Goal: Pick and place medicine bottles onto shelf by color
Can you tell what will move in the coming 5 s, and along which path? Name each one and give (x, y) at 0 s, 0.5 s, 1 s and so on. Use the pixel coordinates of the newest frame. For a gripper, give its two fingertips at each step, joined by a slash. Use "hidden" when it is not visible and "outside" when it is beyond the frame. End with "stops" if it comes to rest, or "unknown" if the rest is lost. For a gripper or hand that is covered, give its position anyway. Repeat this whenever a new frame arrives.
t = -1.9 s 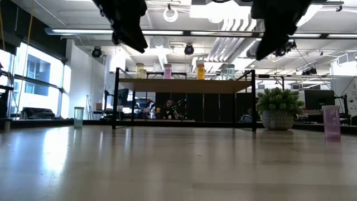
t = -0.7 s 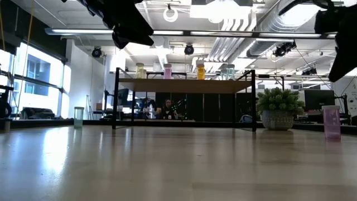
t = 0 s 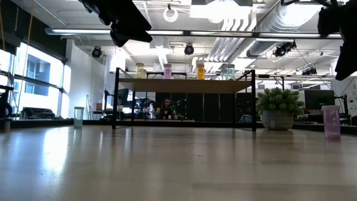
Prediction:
pink medicine bottle: (332, 122) (332, 122) (332, 122) (332, 122) (332, 122) (321, 116) (273, 85) (226, 54) (190, 46) (165, 49) (162, 43)
robot's left gripper: (151, 40)/(150, 30) (151, 40)/(150, 30) (151, 40)/(150, 30) (148, 43)/(147, 34) (148, 44)/(146, 35) (147, 45)/(146, 35) (149, 49)/(148, 40) (158, 45)/(158, 34) (159, 48)/(159, 38) stops
robot's right gripper: (338, 74)/(339, 80) (325, 87)/(330, 91) (322, 102)/(330, 103) (324, 109)/(333, 111) (328, 114)/(334, 115) (319, 107)/(324, 109) (262, 67)/(265, 74) (229, 46)/(231, 52) (193, 37)/(195, 43) (168, 40)/(171, 45) (163, 31)/(165, 36)

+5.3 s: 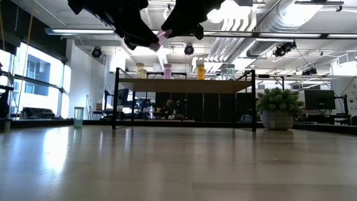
pink medicine bottle: (160, 40) (160, 40) (159, 43) (160, 43) (163, 34) (167, 25) (170, 18) (170, 19) (170, 20) (172, 35) (168, 55)
robot's left gripper: (159, 47)/(158, 42) (159, 46)/(158, 43) (159, 47)/(159, 45) (157, 53)/(158, 51) (166, 35)/(168, 33) (169, 26)/(171, 24) (170, 25)/(172, 22) (170, 25)/(172, 22) (166, 31)/(170, 28) (155, 38)/(160, 36) (148, 33)/(153, 30)
robot's right gripper: (163, 31)/(165, 36) (163, 30)/(165, 36) (163, 31)/(165, 37) (172, 32)/(176, 39) (170, 16)/(174, 23) (167, 7)/(171, 15) (167, 8)/(171, 15) (168, 9)/(170, 14) (168, 10)/(170, 14) (170, 25)/(172, 29) (165, 46)/(168, 49)

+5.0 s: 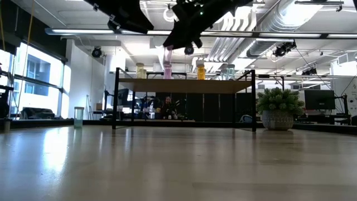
pink medicine bottle: (168, 55) (166, 65) (167, 68) stops
robot's right gripper: (165, 46)/(168, 49) (162, 56)/(165, 58) (162, 61)/(165, 64) (163, 63)/(166, 65) (163, 63)/(166, 66) (162, 63)/(166, 65) (162, 63)/(166, 65) (162, 63)/(166, 65) (163, 63)/(166, 66) (163, 64)/(167, 66) (161, 59)/(166, 62)

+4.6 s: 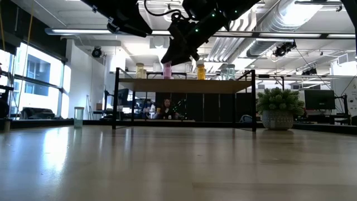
robot's left gripper: (146, 36)/(152, 34) (146, 37)/(150, 35) (139, 39)/(142, 36) (116, 46)/(116, 37) (58, 48)/(57, 26) outside outside outside outside outside outside
robot's right gripper: (162, 63)/(167, 66) (162, 56)/(167, 60) (170, 41)/(174, 47) (168, 25)/(171, 32) (169, 23)/(172, 32) (173, 28)/(177, 37) (178, 33)/(181, 42) stops

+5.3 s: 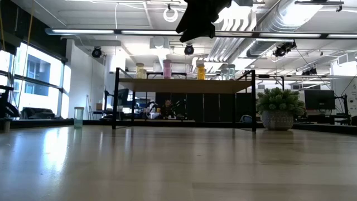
amber medicine bottle: hidden hidden hidden hidden (54, 105) (159, 60) (185, 32) (190, 31) (190, 33) (191, 30) (192, 30)
robot's left gripper: outside outside outside outside (46, 129)/(45, 123) (159, 71)/(161, 63) (190, 40)/(192, 35) (190, 47)/(192, 45) (191, 45)/(193, 43) (193, 42)/(195, 39) (193, 40)/(195, 38)
robot's right gripper: (178, 33)/(181, 41) (177, 33)/(181, 41) (177, 33)/(181, 41) (177, 31)/(180, 39) (190, 20)/(190, 31) (211, 6)/(208, 17) (216, 1)/(210, 11) (202, 5)/(199, 13) (191, 14)/(189, 22) (191, 16)/(189, 24) (191, 17)/(190, 23)

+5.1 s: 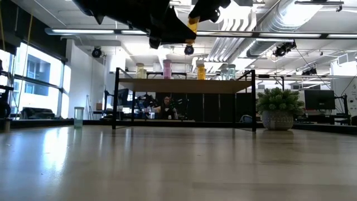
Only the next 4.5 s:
amber medicine bottle: (192, 30) (192, 30) (197, 38) (205, 52) (206, 61) (203, 70) stops
robot's left gripper: (193, 40)/(195, 38) (193, 40)/(196, 37) (185, 51)/(191, 48) (183, 56)/(188, 54) (171, 50)/(175, 47) (163, 40)/(167, 36) (162, 42)/(166, 38) (162, 42)/(166, 39) (162, 43)/(165, 39) (159, 48)/(162, 45)
robot's right gripper: (190, 18)/(190, 23) (190, 19)/(190, 24) (195, 29)/(195, 32) (203, 47)/(204, 48) (203, 57)/(204, 59) (200, 64)/(201, 66) (200, 64)/(201, 66) (200, 65)/(202, 67) (200, 64)/(202, 66) (200, 59)/(202, 61)

